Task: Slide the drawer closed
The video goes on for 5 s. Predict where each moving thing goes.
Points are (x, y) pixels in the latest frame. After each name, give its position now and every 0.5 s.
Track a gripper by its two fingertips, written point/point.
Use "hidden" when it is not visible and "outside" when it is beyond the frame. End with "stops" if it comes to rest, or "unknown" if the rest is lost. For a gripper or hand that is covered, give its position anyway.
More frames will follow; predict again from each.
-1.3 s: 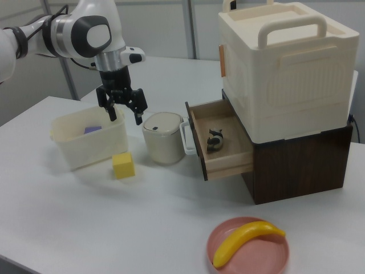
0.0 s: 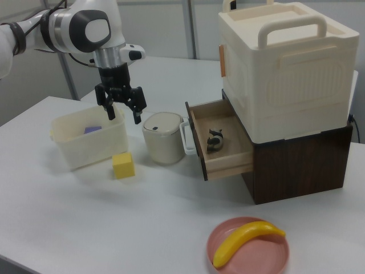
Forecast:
wooden drawer with white handle: (220, 138) (220, 138) (220, 138) (225, 137) (235, 135) (246, 133) (252, 132) (254, 131) stops
gripper: (138, 123)/(114, 120) (133, 128)/(122, 126) (153, 126)/(151, 124) (163, 139)/(163, 139) (185, 144)/(185, 144) (212, 137)/(212, 137) (218, 134)/(218, 134) (225, 128)/(225, 128) (197, 135)/(194, 133) (154, 117)/(132, 111) (157, 120)/(132, 116)

